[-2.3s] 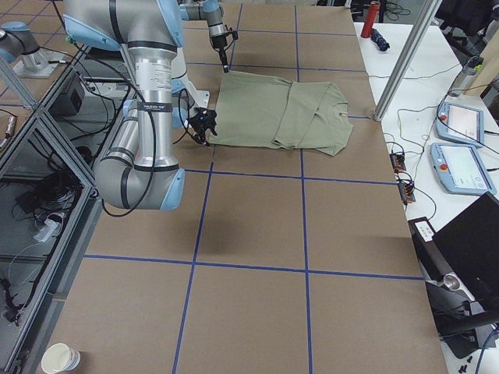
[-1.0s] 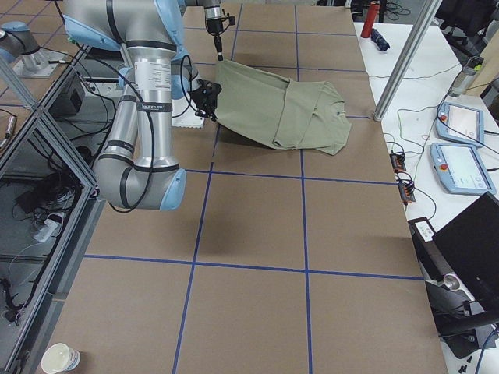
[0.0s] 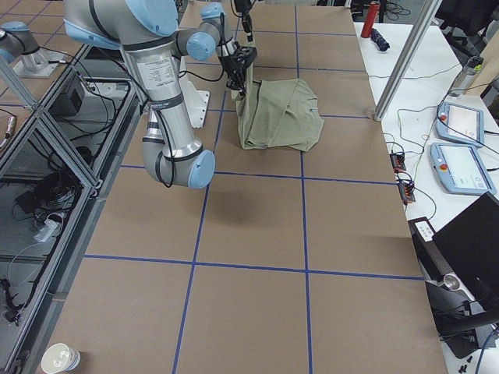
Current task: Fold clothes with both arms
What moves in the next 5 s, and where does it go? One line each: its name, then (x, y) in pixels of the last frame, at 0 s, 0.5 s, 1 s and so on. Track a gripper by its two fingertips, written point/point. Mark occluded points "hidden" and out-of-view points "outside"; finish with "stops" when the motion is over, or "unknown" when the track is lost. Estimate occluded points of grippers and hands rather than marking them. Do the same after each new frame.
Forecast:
olive green shirt: (274, 110) (280, 112) (287, 113) stops
robot's left gripper: (251, 43)/(251, 43) (291, 47)/(291, 47) (308, 59)/(308, 59) (312, 67)/(312, 67) (311, 67)/(311, 69) (303, 60)/(301, 67) (275, 65)/(272, 71) (266, 75)/(266, 78) (264, 77)/(265, 80) (261, 80)/(261, 83) (261, 81)/(261, 82)
robot's right gripper: (244, 95)/(244, 96) (282, 109)/(282, 110) (307, 116)/(307, 116) (316, 129)/(316, 130) (318, 134)/(318, 135) (319, 122)/(317, 133) (317, 118)/(316, 132) stops

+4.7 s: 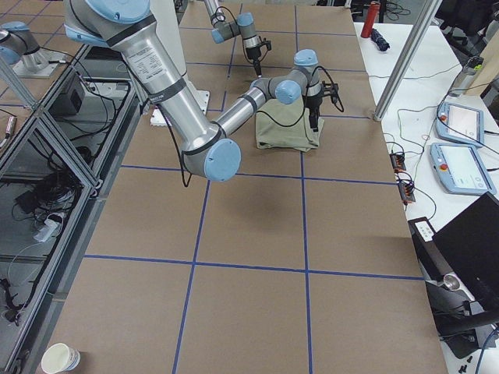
olive green shirt: (288, 115) (288, 115) (295, 108) (303, 100) (309, 95) (313, 93) (316, 92) stops
robot's left gripper: (260, 80)/(261, 83) (261, 82)/(261, 82) (268, 74)/(268, 75) (301, 60)/(301, 61) (337, 60)/(337, 60) (343, 52)/(342, 57) (335, 49)/(331, 58) stops
robot's right gripper: (317, 117)/(316, 131) (317, 117)/(316, 131) (317, 117)/(316, 132) (317, 117)/(316, 131) (316, 114)/(315, 129) (312, 109)/(310, 124) (319, 97)/(315, 109) (315, 103)/(312, 112) (314, 109)/(311, 117) stops

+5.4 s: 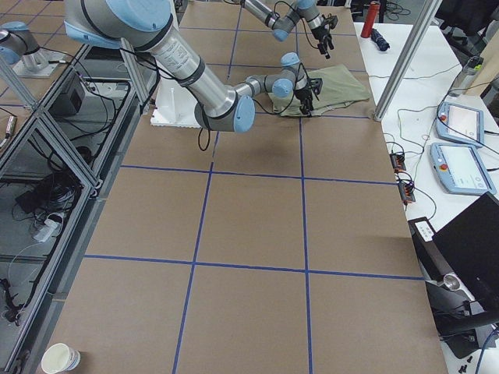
olive green shirt: (317, 92) (317, 92) (316, 92) (316, 92) (309, 100) (302, 107) (296, 111) (291, 115) stops
robot's right gripper: (312, 111)/(310, 117) (311, 111)/(310, 117) (311, 110)/(311, 111) (309, 109)/(309, 109) (292, 116)/(292, 117) (271, 124)/(271, 124) (266, 123)/(264, 129) (268, 111)/(267, 122) (269, 115)/(270, 125) (268, 120)/(270, 129) (269, 121)/(271, 128)

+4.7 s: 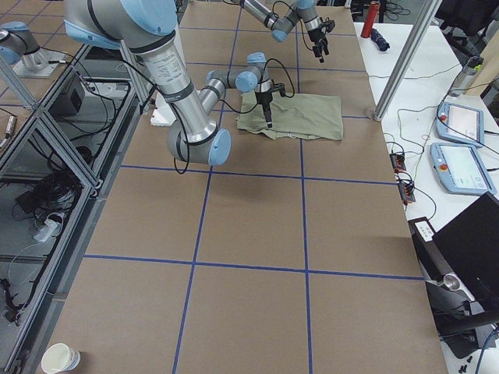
robot's right gripper: (269, 119)/(270, 128) (270, 122)/(271, 129) (270, 125)/(272, 131) (268, 131)/(271, 136) (265, 141)/(268, 146) (273, 124)/(277, 132) (289, 109)/(292, 119) (296, 115)/(300, 125) (296, 125)/(300, 135) (297, 135)/(302, 144) (304, 149)/(310, 158)

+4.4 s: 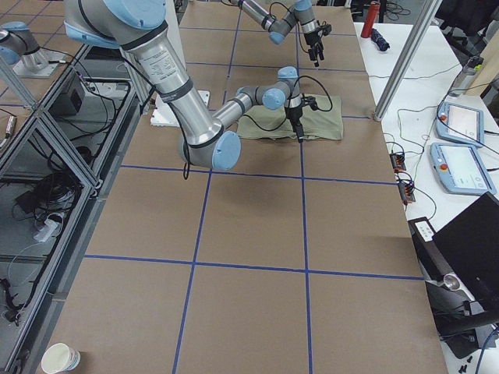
robot's right gripper: (296, 133)/(301, 142) (303, 147)/(309, 157) (309, 137)/(315, 147) (313, 124)/(317, 135) (316, 130)/(320, 141) (316, 127)/(320, 138) (314, 131)/(317, 142) (317, 136)/(322, 146) (321, 150)/(328, 159) (322, 143)/(328, 155) (316, 136)/(321, 149)

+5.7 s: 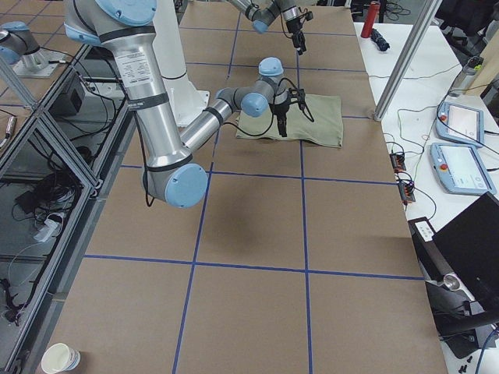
robot's left gripper: (304, 53)/(300, 56) (278, 52)/(276, 52) (265, 58)/(266, 57) (258, 68)/(261, 67) (252, 76)/(256, 76) (249, 86)/(252, 87) (245, 90)/(249, 91) (244, 91)/(247, 93) stops
robot's right gripper: (284, 120)/(285, 136) (268, 113)/(265, 131) (262, 111)/(257, 130) (260, 111)/(253, 129) (260, 112)/(251, 129) (260, 112)/(252, 129) (261, 112)/(252, 129) (261, 112)/(253, 130) (261, 112)/(253, 129) (261, 112)/(253, 129) (263, 108)/(253, 123)

